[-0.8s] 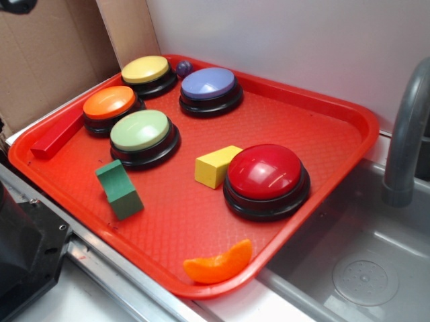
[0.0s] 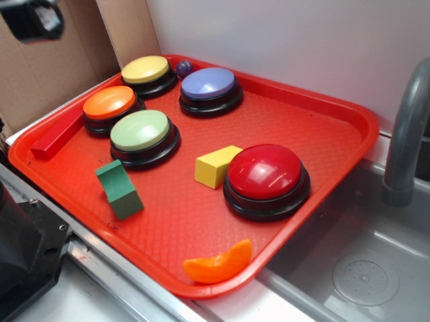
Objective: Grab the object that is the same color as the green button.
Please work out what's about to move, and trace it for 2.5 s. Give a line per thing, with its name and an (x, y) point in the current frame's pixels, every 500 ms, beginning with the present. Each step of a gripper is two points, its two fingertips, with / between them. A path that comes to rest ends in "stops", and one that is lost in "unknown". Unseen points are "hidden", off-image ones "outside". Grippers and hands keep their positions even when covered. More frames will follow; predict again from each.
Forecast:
robot's right gripper: outside/(49, 44) (45, 129)/(108, 117) (67, 165)/(123, 154) (83, 179)/(135, 167) (91, 188)/(136, 177) (89, 179)/(129, 171)

